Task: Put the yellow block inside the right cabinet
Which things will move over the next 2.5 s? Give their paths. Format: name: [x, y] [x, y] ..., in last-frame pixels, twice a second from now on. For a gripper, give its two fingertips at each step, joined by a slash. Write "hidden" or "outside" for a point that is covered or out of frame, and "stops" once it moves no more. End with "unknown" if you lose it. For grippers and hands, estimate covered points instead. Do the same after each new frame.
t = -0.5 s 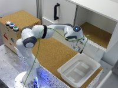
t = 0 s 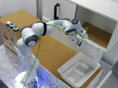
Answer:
yellow block: [81, 38] [84, 36] [86, 35] [87, 35] hidden [87, 35]
gripper: [82, 36]/[80, 35] [85, 34]/[83, 33] [87, 34]/[85, 33] [88, 35]/[83, 32] [85, 36]/[79, 32] [78, 37]/[72, 34]

